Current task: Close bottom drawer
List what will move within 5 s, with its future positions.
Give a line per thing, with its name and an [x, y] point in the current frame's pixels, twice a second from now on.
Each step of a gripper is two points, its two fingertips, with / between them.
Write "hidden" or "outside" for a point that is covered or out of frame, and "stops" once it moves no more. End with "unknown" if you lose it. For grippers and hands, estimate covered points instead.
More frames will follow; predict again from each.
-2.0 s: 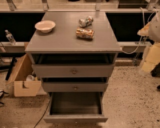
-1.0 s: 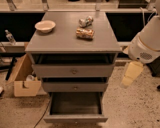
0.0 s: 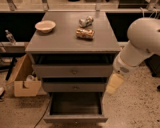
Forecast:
robot gripper with yellow fingers: [108, 95]/[106, 93] [102, 99]/[100, 97] [98, 105]/[96, 103] [96, 111]/[94, 109] [94, 116]/[92, 114] [93, 119]/[91, 117] [92, 122]/[90, 120] [91, 124]/[90, 122] [91, 123]/[90, 121] [92, 122]/[91, 120] [94, 122]/[92, 120]

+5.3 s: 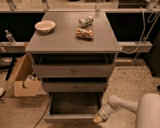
gray wooden drawer with knob: [76, 107] [76, 107] [76, 107] [76, 107] [76, 106] [76, 104] [76, 99] [76, 99] [76, 99] [76, 97] [76, 96]
robot gripper with yellow fingers: [95, 122]/[93, 120] [95, 124]/[93, 122] [93, 125]/[92, 123] [92, 125]/[91, 123] [92, 123]/[90, 121] [90, 119]/[89, 118] [88, 114]/[87, 112] [88, 113]/[87, 111] [88, 111]/[88, 109] [88, 109]/[88, 107] [88, 106]/[87, 104]

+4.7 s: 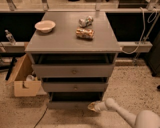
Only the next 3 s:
gray wooden drawer with knob: [76, 97] [76, 96] [76, 94] [76, 93] stops
robot gripper with yellow fingers: [88, 108]/[88, 106] [87, 106]/[87, 104] [86, 104]/[86, 102] [86, 102]/[86, 100] [86, 101]/[86, 99] [87, 100]/[86, 99] [88, 101]/[88, 99]

